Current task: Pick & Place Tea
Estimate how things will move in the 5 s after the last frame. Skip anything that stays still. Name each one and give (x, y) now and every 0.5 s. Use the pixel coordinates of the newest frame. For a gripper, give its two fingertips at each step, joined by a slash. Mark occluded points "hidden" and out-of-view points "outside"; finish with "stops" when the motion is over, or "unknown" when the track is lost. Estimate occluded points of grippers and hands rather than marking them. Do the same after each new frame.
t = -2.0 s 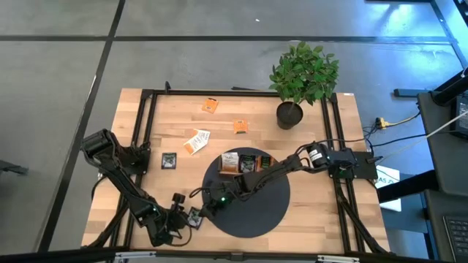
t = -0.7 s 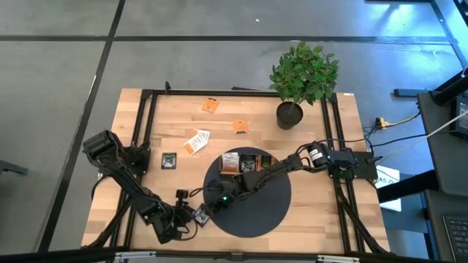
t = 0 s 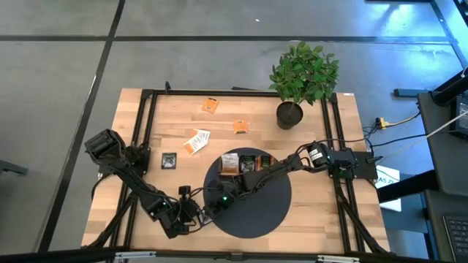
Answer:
dark green tea bag: (205, 217) (205, 217) (214, 201) (225, 180) (248, 167) (248, 167) (247, 167) (247, 166) (246, 166) (246, 166) hidden
robot's left gripper: (199, 207)/(199, 213) (199, 207)/(199, 212) (196, 205)/(196, 210) (196, 194)/(196, 199) (204, 176)/(206, 181) (205, 173)/(207, 178) (205, 172)/(207, 177) (205, 171)/(208, 176) (205, 171)/(208, 175) (205, 170)/(208, 175) (172, 159)/(176, 162)
robot's right gripper: (207, 215)/(212, 211) (208, 212)/(211, 211) (208, 209)/(208, 209) (224, 180)/(224, 180) (247, 158)/(247, 158) (247, 159)/(247, 159) (249, 162)/(249, 162) (247, 163)/(247, 163) (246, 164)/(246, 163) (245, 165)/(245, 160) (236, 164)/(236, 160)

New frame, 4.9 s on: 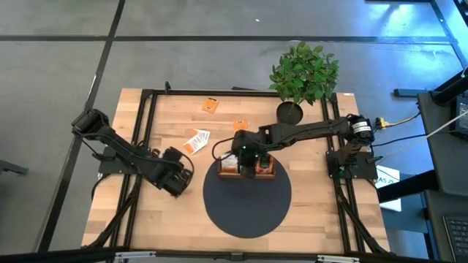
dark green tea bag: hidden hidden hidden hidden (195, 213) (199, 211) (203, 210) (205, 208) (205, 208) (205, 209) (216, 186)
robot's left gripper: (176, 160)/(181, 162) (167, 164)/(172, 165) (172, 174)/(177, 176) (181, 205)/(183, 209) (190, 211)/(190, 216) (195, 213)/(195, 218) (199, 209)/(200, 215) (203, 206)/(204, 210) (203, 205)/(204, 210) (202, 207)/(203, 212) (204, 199)/(204, 204)
robot's right gripper: (238, 164)/(238, 160) (236, 165)/(236, 161) (234, 165)/(235, 161) (215, 181)/(216, 177) (208, 206)/(210, 203) (203, 211)/(208, 206) (210, 213)/(215, 208) (212, 211)/(217, 207) (214, 209)/(217, 207) (211, 209)/(211, 209) (224, 182)/(224, 182)

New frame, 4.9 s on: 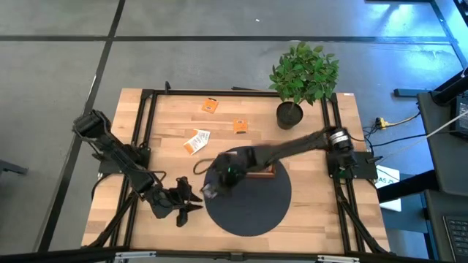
dark green tea bag: (210, 191) (240, 169) (246, 166) stops
white and orange tea bag: (200, 137) (200, 137) (200, 137) (200, 137) (200, 137) (200, 137) (200, 137) (200, 137) (200, 137) (200, 137) (194, 166)
robot's left gripper: (203, 202)/(203, 207) (210, 184)/(212, 188) (213, 175)/(215, 180) (213, 175)/(214, 180) (212, 175)/(214, 180) (212, 177)/(214, 181) (212, 177)/(214, 181) (199, 163)/(203, 166) (186, 145)/(191, 148) (189, 146)/(193, 148) (188, 164)/(192, 167)
robot's right gripper: (217, 191)/(217, 191) (250, 161)/(250, 161) (253, 163)/(253, 163) (249, 164)/(249, 164) (249, 164)/(249, 164) (248, 165)/(248, 165) (249, 165)/(249, 162) (244, 158)/(245, 155) (242, 166)/(242, 162) (238, 166)/(239, 162) (235, 169)/(236, 165)

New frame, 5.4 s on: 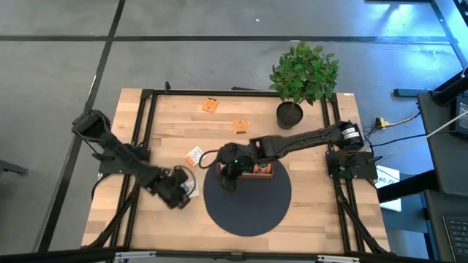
white and orange tea bag: (189, 189) (189, 210) (196, 217) (197, 219) (197, 219) (200, 219) (203, 219) (200, 226) stops
robot's left gripper: (181, 189)/(184, 193) (180, 207)/(182, 211) (192, 211)/(193, 216) (188, 217)/(189, 221) (191, 215)/(191, 221) (193, 221)/(192, 227) (200, 213)/(199, 219) (196, 219)/(195, 224) stops
robot's right gripper: (219, 180)/(220, 176) (199, 209)/(202, 203) (201, 215)/(205, 211) (212, 216)/(217, 212) (211, 214)/(217, 210) (210, 211)/(216, 208) (210, 211)/(216, 207) (206, 215)/(211, 210) (208, 222)/(212, 216) (206, 223)/(210, 218) (204, 224)/(208, 219)

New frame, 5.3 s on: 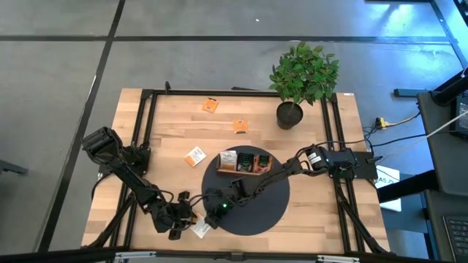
white and orange tea bag: (200, 225) (199, 225) (199, 225) (199, 224) (200, 225) (200, 219) (199, 216) stops
robot's left gripper: (196, 218)/(196, 223) (197, 218)/(196, 223) (197, 218)/(196, 224) (198, 216)/(197, 221) (197, 218)/(196, 224) (201, 210)/(201, 216) (201, 206)/(202, 211) (200, 203)/(201, 208) stops
robot's right gripper: (206, 223)/(209, 218) (206, 223)/(210, 218) (205, 225)/(208, 221) (207, 226)/(210, 221) (207, 219)/(210, 213) (209, 219)/(212, 213) (208, 217)/(213, 213) (205, 215)/(210, 211) (205, 214)/(210, 210) (208, 211)/(209, 211) (209, 212)/(209, 212)

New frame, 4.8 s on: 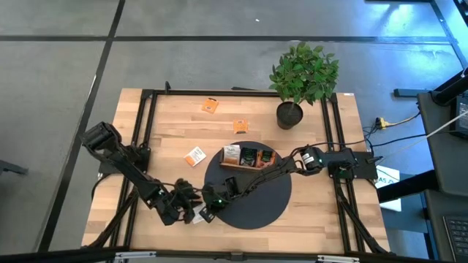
white and orange tea bag: (198, 213) (197, 213) (197, 213) (197, 212) (198, 214) (201, 212) (206, 207) (211, 202) (212, 197) (209, 193) (206, 189)
robot's left gripper: (201, 198)/(203, 203) (200, 207)/(199, 213) (199, 208)/(199, 213) (199, 206)/(200, 211) (199, 208)/(200, 213) (199, 208)/(201, 213) (199, 209)/(200, 214) (197, 195)/(197, 201) (202, 186)/(202, 192) stops
robot's right gripper: (209, 212)/(209, 212) (208, 212)/(209, 212) (205, 215)/(208, 212) (202, 216)/(207, 212) (207, 217)/(210, 215) (208, 219)/(211, 217) (208, 218)/(208, 218) (219, 203)/(219, 203) (227, 187)/(227, 187) (225, 188)/(225, 188) (216, 188)/(216, 187)

